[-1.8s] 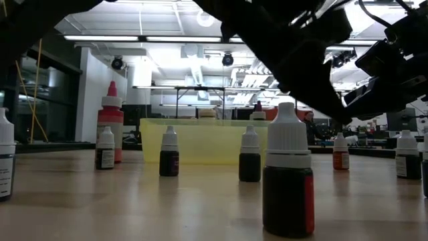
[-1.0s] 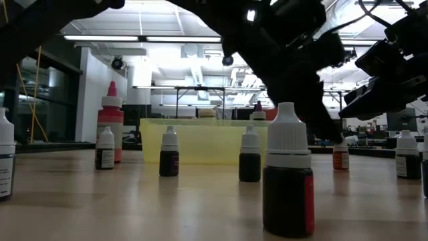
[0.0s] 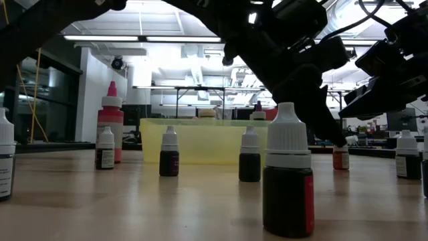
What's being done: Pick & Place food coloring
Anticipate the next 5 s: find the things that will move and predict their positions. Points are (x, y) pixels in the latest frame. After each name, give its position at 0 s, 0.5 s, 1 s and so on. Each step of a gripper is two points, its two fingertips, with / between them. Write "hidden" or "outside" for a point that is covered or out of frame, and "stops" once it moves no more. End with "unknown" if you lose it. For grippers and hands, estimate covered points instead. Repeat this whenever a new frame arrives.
small orange food coloring bottle: (341, 152) (341, 152) (341, 152) (342, 152) (342, 152) (344, 136) (345, 117) (336, 99) (310, 82) (285, 66) (242, 99)
left gripper: (343, 147)/(336, 143) (344, 146)/(337, 143) (345, 145)/(338, 143) (345, 145)/(339, 143) (346, 144)/(341, 143) (347, 128)/(342, 127) (348, 108)/(343, 107) (338, 89)/(333, 89) (313, 74)/(308, 74) (287, 58)/(282, 59) (245, 92)/(240, 92)

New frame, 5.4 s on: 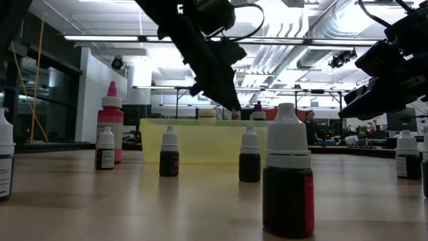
left gripper: (239, 111)/(234, 110) (234, 133)/(229, 131) (232, 136)/(227, 134) (230, 139)/(225, 137) (227, 137)/(222, 134) (220, 111)/(218, 107) (214, 84)/(215, 79) (200, 60)/(203, 54) (150, 60)/(154, 42) (102, 46)/(119, 60) (89, 69)/(114, 81)

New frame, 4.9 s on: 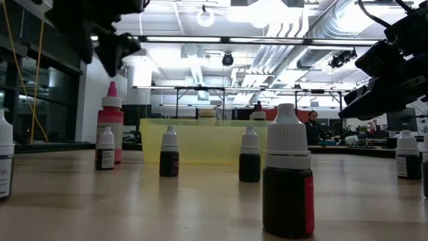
large pink food coloring bottle: (110, 124) (110, 124) (110, 124) (110, 124) (110, 124) (110, 123) (101, 120) (110, 76) (113, 54) (152, 44) (193, 35)
left gripper: (88, 64)/(112, 77) (94, 82)/(118, 93) (99, 97)/(122, 104) (102, 101)/(121, 105) (104, 106)/(120, 106) (107, 106)/(118, 106) (101, 101)/(112, 101) (110, 57)/(120, 55) (116, 34)/(125, 34) (153, 23)/(155, 25) (192, 13)/(187, 17)

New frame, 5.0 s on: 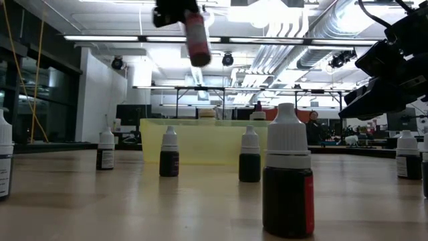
large pink food coloring bottle: (196, 35) (225, 61) (254, 87) (263, 110) (261, 121) (261, 125) (263, 127) (268, 131) stops
left gripper: (195, 12)/(189, 16) (225, 41)/(219, 44) (255, 70)/(248, 71) (266, 93)/(259, 92) (265, 102)/(258, 102) (266, 107)/(258, 106) (269, 110)/(260, 109) (270, 121)/(263, 120) (270, 123)/(260, 120) (239, 78)/(230, 74) (208, 34)/(199, 29)

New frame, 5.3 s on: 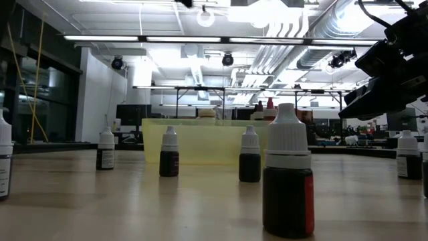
left gripper: (189, 7)/(181, 1) (156, 3)/(163, 0) outside outside outside outside outside outside outside outside outside

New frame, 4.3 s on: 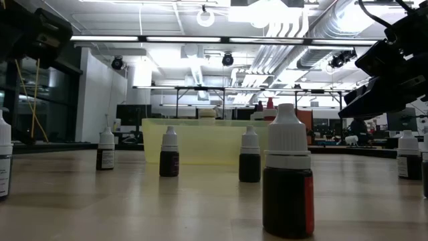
large black food coloring bottle: hidden hidden hidden hidden hidden (152, 11) (214, 31) (247, 47) (243, 83) (244, 108) (264, 122)
left gripper: outside outside outside outside outside outside (212, 9)/(204, 14) (246, 27)/(238, 32) (246, 65)/(239, 65) (249, 90)/(242, 90) (269, 103)/(261, 102)

